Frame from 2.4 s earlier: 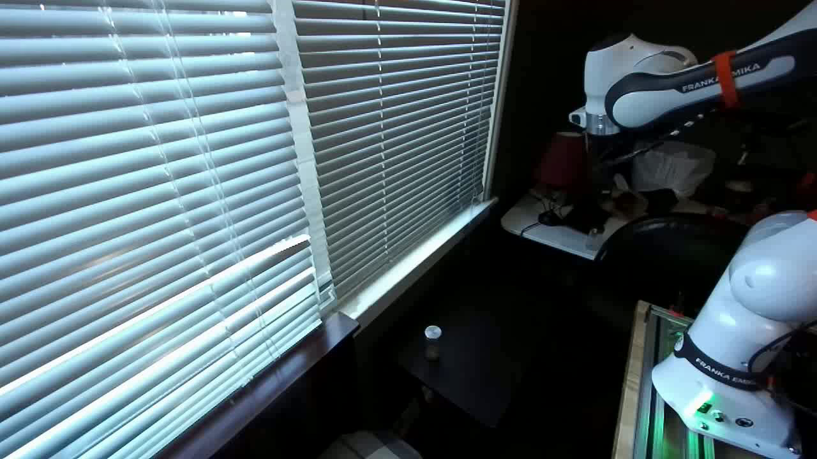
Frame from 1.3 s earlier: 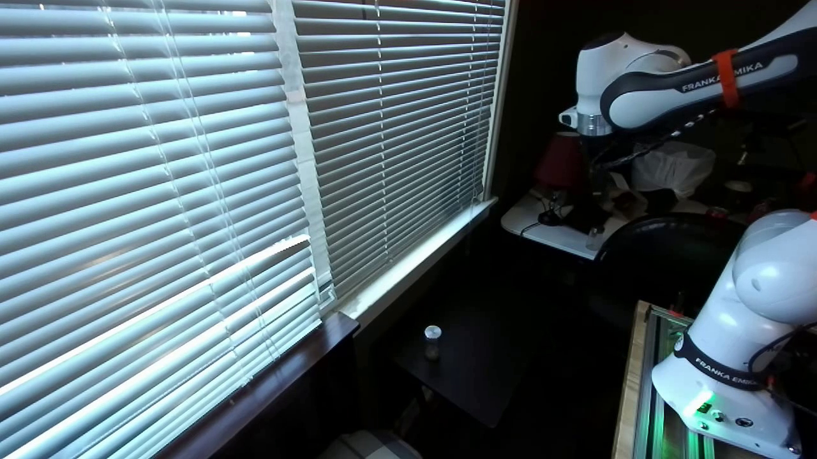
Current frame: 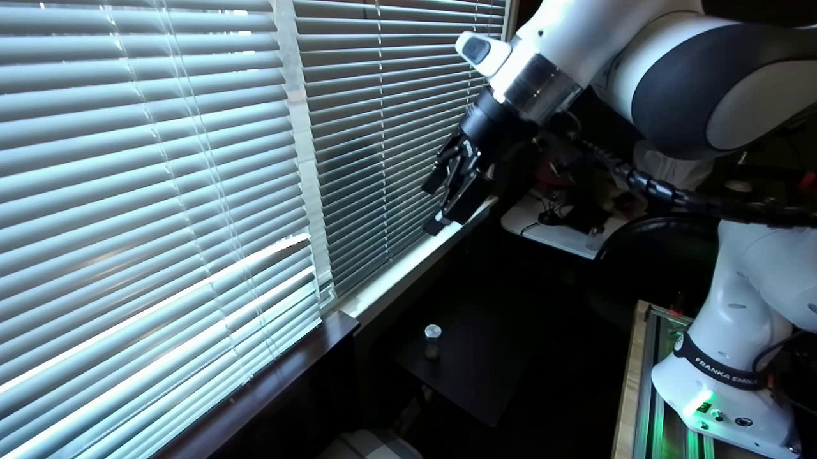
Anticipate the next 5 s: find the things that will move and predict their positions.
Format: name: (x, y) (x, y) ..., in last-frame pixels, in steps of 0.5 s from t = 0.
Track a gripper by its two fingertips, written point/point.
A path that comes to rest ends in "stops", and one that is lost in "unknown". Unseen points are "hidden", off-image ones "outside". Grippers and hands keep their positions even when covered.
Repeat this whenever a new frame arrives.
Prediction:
gripper: (428, 194)/(431, 232) (368, 132)/(354, 166) (368, 133)/(355, 167) (345, 103)/(326, 130) (295, 75)/(265, 92) (295, 73)/(265, 91) (293, 73)/(263, 90) (265, 69)/(227, 83) (223, 77)/(182, 85) (194, 77)/(164, 81) (200, 75)/(166, 80)

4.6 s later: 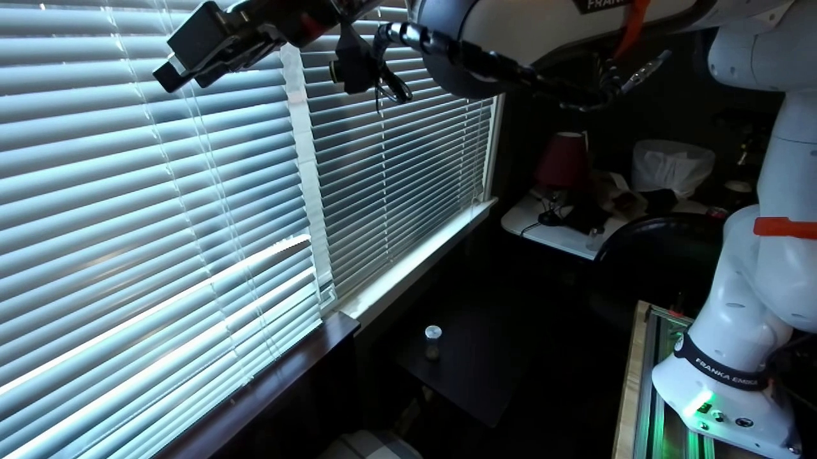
white venetian blind: (146, 204) (145, 204) (143, 203) (144, 204) (148, 204) (147, 202) (147, 193) (145, 179) (143, 164) (144, 163) (143, 150)
white blind pull cord: (223, 204) (223, 204) (222, 204) (220, 204) (225, 206) (233, 214) (257, 220) (274, 220) (286, 222) (284, 223) (279, 232)
gripper: (195, 77)/(163, 82) (199, 75)/(165, 81) (185, 83)/(154, 89) (164, 91)/(162, 91) (174, 105)/(173, 106) (188, 141)/(187, 141) (238, 214)/(237, 214) (280, 275)/(280, 276) (306, 306)/(305, 307) (302, 303)/(302, 303) (302, 319)/(302, 320)

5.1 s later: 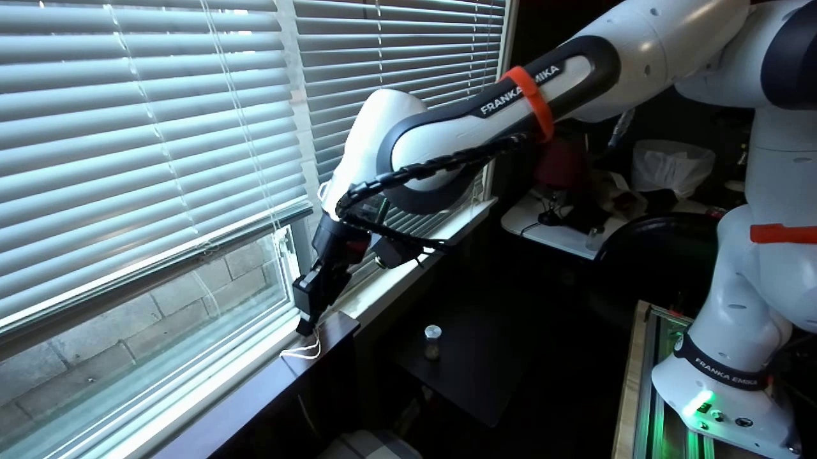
white venetian blind: (143, 145) (139, 113) (139, 91) (140, 82) (140, 92) (139, 105) (140, 107) (139, 83) (137, 59) stops
white blind pull cord: (277, 236) (288, 247) (295, 257) (294, 258) (287, 254) (280, 248) (292, 250) (326, 255) (361, 259) (322, 251) (278, 241)
gripper: (306, 333)/(305, 333) (329, 376)/(329, 377) (347, 404)/(347, 404) (347, 402)/(346, 403) (333, 393)/(333, 394) (315, 381)/(315, 381) (326, 364)/(326, 365) (363, 355)/(362, 355) (399, 372)/(399, 372) (397, 355)/(397, 355) (383, 338)/(382, 338)

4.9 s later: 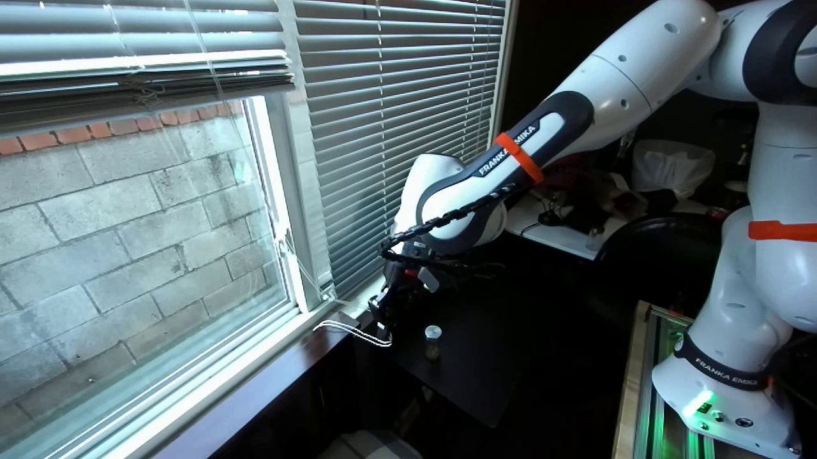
white blind pull cord: (280, 242) (265, 233) (214, 242) (206, 230) (225, 228) stops
gripper: (383, 338)/(383, 339) (375, 322)/(360, 330) (354, 273)/(326, 298) (330, 208)/(296, 235) (309, 151)/(266, 176) (307, 147)/(264, 172) (279, 57)/(228, 71) (234, 21)/(176, 32) (195, 20)/(149, 29) (176, 17)/(149, 21) (174, 29)/(155, 33)

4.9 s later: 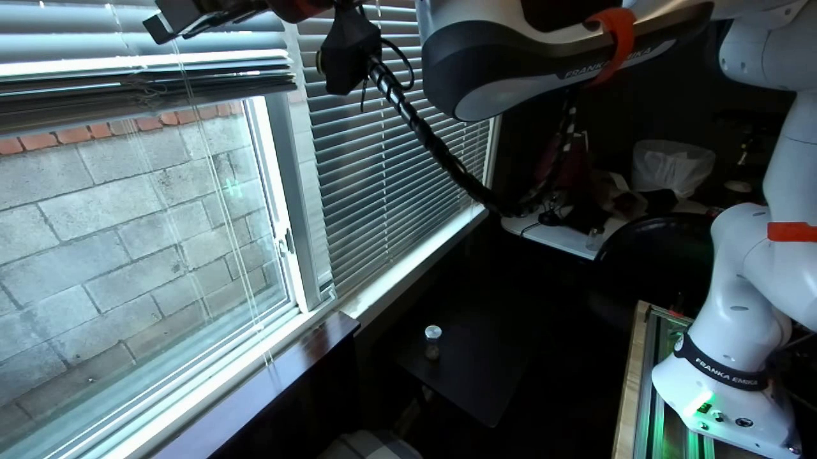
white venetian blind: (138, 57) (138, 57) (137, 56) (134, 56) (136, 56) (138, 56) (136, 36) hidden hidden hidden hidden
white blind pull cord: (229, 227) (229, 227) (229, 227) (229, 227) (231, 227) (234, 227) (254, 222) (268, 221) stops
gripper: (177, 26)/(151, 30) (172, 39)/(158, 43) (168, 37)/(155, 40) (162, 43)/(149, 45) (150, 41)/(148, 42) (159, 61)/(157, 61) (222, 97)/(221, 98) (247, 180)/(246, 180) (266, 229)/(265, 229) (265, 226)/(264, 227) (257, 238)/(256, 239)

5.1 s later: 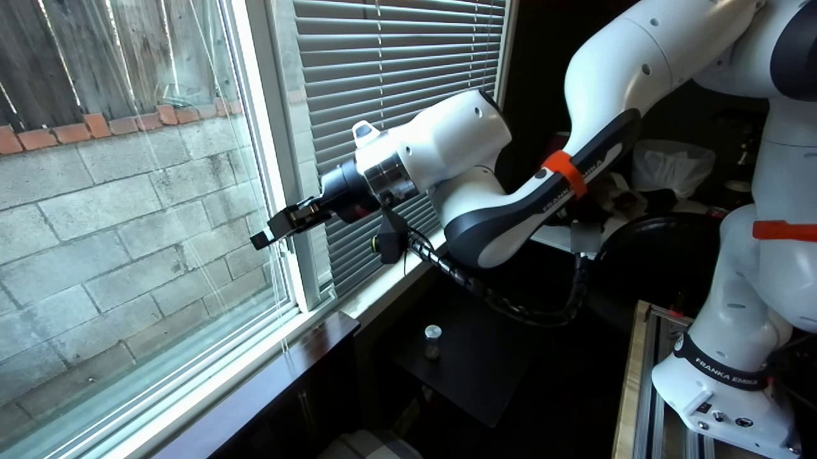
white blind pull cord: (267, 221) (272, 222) (283, 224) (291, 227) (291, 227) (295, 227) (318, 222) (308, 217) (244, 219) (225, 217) (228, 217)
gripper: (256, 244)/(255, 244) (272, 280)/(271, 280) (295, 311)/(294, 311) (312, 332)/(311, 333) (313, 334)/(312, 334) (314, 323)/(314, 324) (330, 286)/(329, 286) (338, 277)/(337, 277) (340, 283)/(325, 288) (330, 245)/(302, 255) (301, 194)/(265, 206)

